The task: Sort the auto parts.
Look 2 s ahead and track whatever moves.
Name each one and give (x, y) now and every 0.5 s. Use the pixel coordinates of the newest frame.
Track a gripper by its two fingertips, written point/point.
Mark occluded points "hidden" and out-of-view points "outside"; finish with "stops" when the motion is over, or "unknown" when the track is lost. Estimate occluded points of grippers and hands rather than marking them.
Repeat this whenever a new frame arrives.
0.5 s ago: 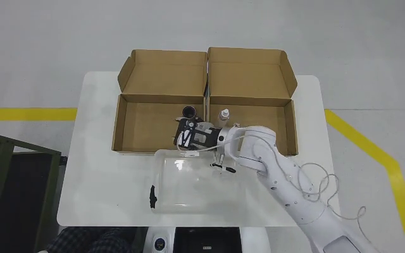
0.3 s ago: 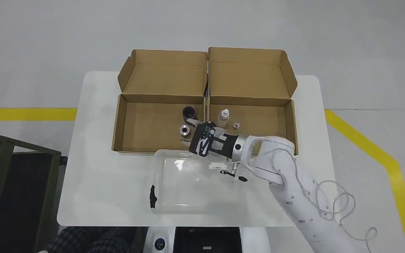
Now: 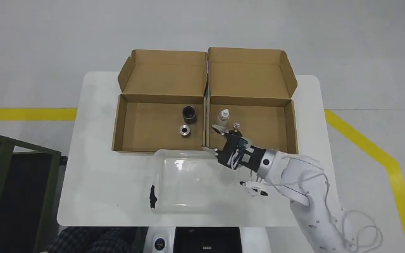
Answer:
robot's right gripper: (201, 149)/(211, 127) (246, 146)/(262, 127) (265, 169)/(300, 137) (272, 175)/(309, 145) (272, 175)/(309, 145)

